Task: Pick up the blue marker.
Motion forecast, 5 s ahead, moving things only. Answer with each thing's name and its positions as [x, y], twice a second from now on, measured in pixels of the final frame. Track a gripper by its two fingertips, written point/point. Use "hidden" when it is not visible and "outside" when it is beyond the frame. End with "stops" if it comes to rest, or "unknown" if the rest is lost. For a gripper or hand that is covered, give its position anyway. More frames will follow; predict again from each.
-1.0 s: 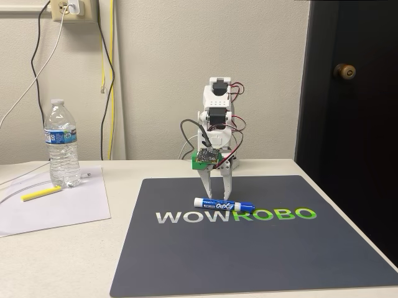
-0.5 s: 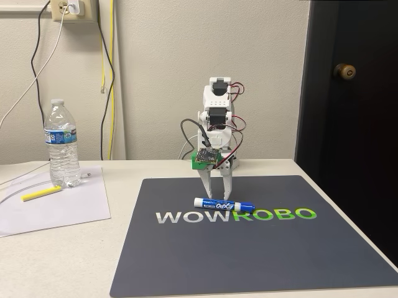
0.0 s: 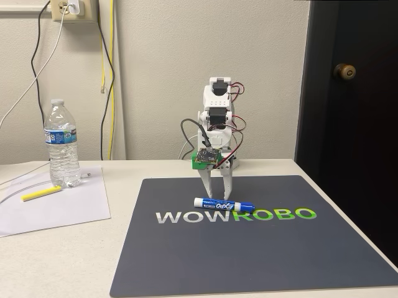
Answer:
blue Expo marker: [225, 205] [225, 205] [225, 205] [225, 205] [225, 205] [225, 205] [225, 205] [225, 203] [225, 201] [225, 199] [225, 176]
white robot gripper: [210, 198]/[226, 200] [210, 190]/[225, 192] [210, 186]/[224, 188] [212, 187]/[224, 191] [215, 191]/[223, 197] [221, 199]/[226, 210] [226, 203]/[230, 214] [228, 204]/[231, 211] [228, 203]/[231, 210] [228, 202]/[231, 209] [228, 181]/[231, 186]

